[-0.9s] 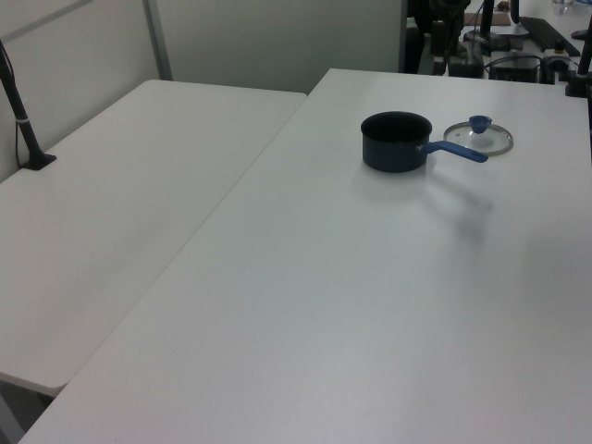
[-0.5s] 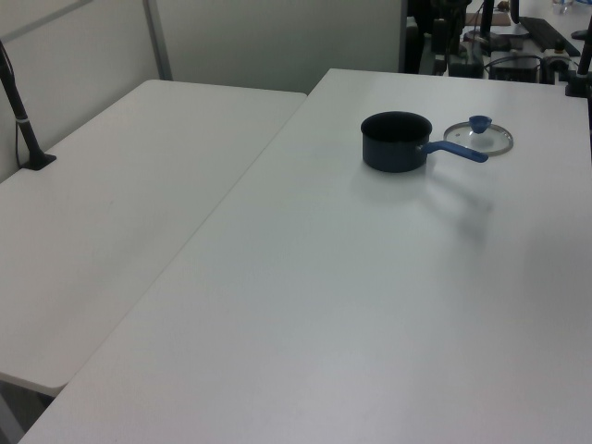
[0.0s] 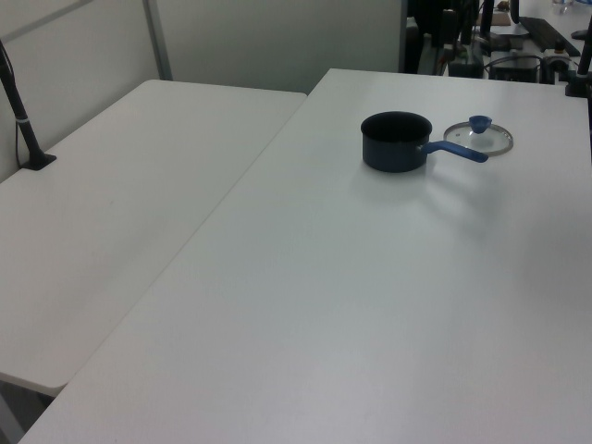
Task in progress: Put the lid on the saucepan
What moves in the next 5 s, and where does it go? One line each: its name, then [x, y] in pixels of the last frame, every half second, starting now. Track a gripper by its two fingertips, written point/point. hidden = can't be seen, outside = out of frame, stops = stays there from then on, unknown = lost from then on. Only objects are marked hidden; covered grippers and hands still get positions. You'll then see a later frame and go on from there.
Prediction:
glass lid with blue knob: [478, 137] [478, 137] [478, 137] [478, 137] [480, 133] [479, 115] [454, 93] [407, 117] [402, 122] [398, 122] [397, 122]
robot gripper: [448, 62]/[463, 53] [479, 89]/[492, 77] [473, 115]/[488, 98] [470, 131]/[483, 114] [473, 128]/[483, 116] [473, 108]/[481, 100] [448, 87]/[457, 78] [400, 112]/[410, 103] [393, 118]/[403, 109] [388, 119]/[399, 109] [381, 120]/[400, 98]

